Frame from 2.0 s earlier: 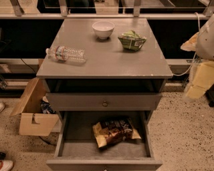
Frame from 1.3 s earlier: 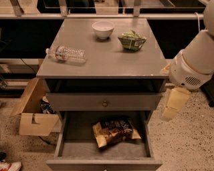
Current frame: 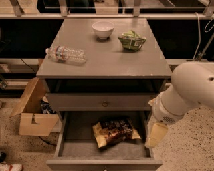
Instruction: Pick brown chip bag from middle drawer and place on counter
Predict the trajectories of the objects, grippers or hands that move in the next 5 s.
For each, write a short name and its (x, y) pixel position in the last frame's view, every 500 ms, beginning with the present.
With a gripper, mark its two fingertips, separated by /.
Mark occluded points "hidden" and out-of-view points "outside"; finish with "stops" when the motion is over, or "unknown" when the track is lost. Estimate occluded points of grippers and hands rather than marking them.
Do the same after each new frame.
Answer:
robot gripper with yellow fingers: (148, 146)/(149, 103) (141, 149)/(145, 108) (138, 147)/(143, 109) (135, 148)/(140, 112) (129, 149)/(137, 117) (124, 149)/(133, 121) (120, 147)/(129, 120) (116, 143)/(127, 120) (115, 140)/(124, 123) (115, 137)/(121, 126) (115, 133)/(119, 126)

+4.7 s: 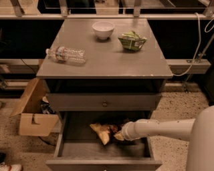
brown chip bag: (113, 131) (113, 130) (110, 128) (110, 128) (114, 125) (123, 118) (138, 106) (138, 98) (137, 77) (133, 66) (128, 54)
robot gripper with yellow fingers: (115, 136)/(120, 128) (116, 132)/(119, 126) (115, 129)/(117, 123) (115, 129)/(118, 123) (122, 126)/(124, 119) (133, 120)/(134, 111) (153, 107)/(154, 96) (154, 100)/(154, 90) (155, 79)/(155, 68) (148, 67)/(148, 57) (140, 55)/(141, 46)

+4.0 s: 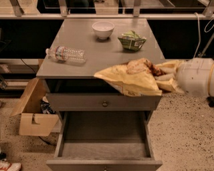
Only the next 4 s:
brown chip bag: (137, 77) (133, 66) (128, 54) (124, 46) (123, 45) (125, 49) (126, 52) stops
robot gripper with yellow fingers: (155, 79)/(155, 68) (148, 67)/(148, 57) (140, 55)/(141, 46) (134, 47)/(135, 38) (131, 45)/(133, 37) (130, 48)/(136, 35) (128, 55)/(143, 27) (128, 60)/(151, 17) (139, 52)/(169, 5)

